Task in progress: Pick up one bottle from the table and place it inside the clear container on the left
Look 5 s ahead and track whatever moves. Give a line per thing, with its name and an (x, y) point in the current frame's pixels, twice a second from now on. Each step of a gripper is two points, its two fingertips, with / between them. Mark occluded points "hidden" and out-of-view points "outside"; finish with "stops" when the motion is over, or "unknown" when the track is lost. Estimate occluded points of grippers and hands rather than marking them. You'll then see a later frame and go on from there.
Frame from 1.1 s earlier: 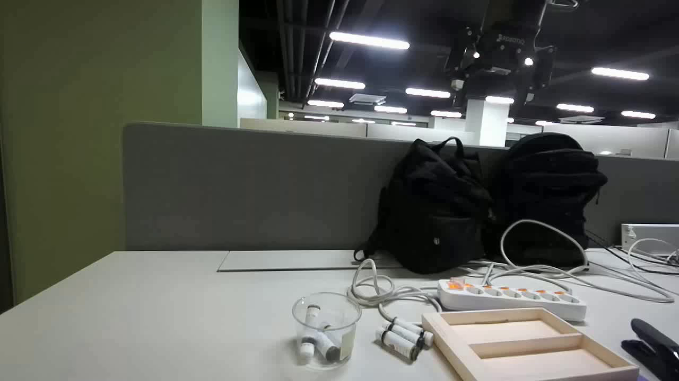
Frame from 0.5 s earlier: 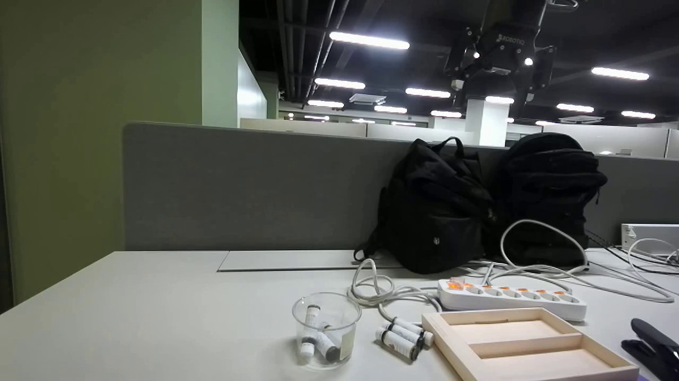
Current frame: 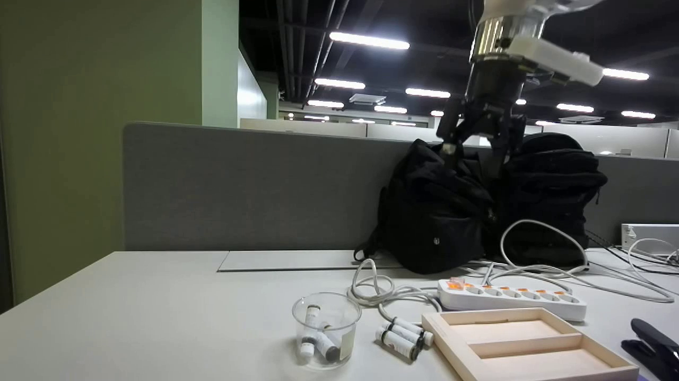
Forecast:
small white bottle with dark ends: (398, 343) (398, 343) (398, 343) (398, 343) (398, 343) (398, 343) (398, 345) (395, 346) (376, 305) (357, 273) (341, 299)
gripper: (491, 175)/(452, 169) (458, 270)/(425, 275) (444, 285)/(412, 292) (430, 292)/(404, 306) (413, 317)/(390, 335) (406, 337)/(384, 356) (404, 349)/(386, 365) (397, 348)/(390, 354) (384, 313)/(376, 316) (360, 273)/(351, 273) (351, 292)/(343, 293)

